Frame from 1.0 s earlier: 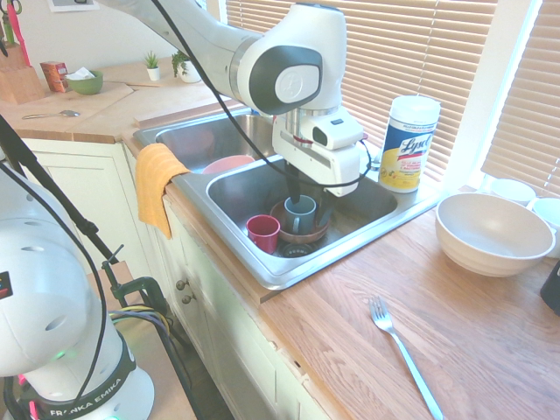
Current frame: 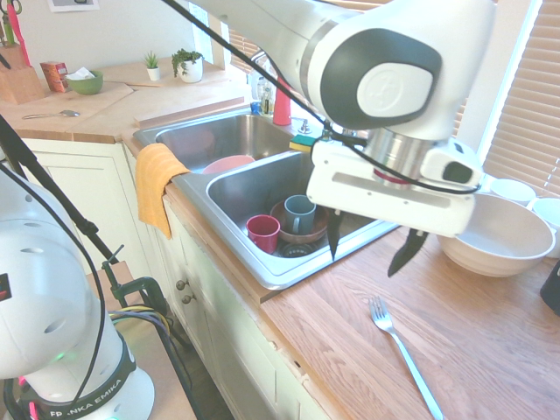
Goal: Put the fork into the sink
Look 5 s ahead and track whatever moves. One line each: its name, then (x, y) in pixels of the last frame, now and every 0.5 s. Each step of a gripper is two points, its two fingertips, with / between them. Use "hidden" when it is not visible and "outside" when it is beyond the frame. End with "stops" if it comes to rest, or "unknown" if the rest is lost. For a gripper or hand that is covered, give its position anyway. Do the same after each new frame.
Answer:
silver fork: (405, 355) (405, 355) (405, 355) (405, 355) (407, 355) (414, 353) (420, 321) (391, 253) (332, 201) (326, 210) (326, 229)
gripper: (386, 267)/(336, 252) (432, 322)/(378, 318) (416, 339)/(364, 337) (420, 335)/(369, 335) (413, 338)/(378, 337) (414, 337)/(401, 335) (434, 308)/(434, 308) (401, 232)/(401, 232) (339, 199)/(339, 199) (326, 204)/(326, 204) (332, 224)/(332, 224)

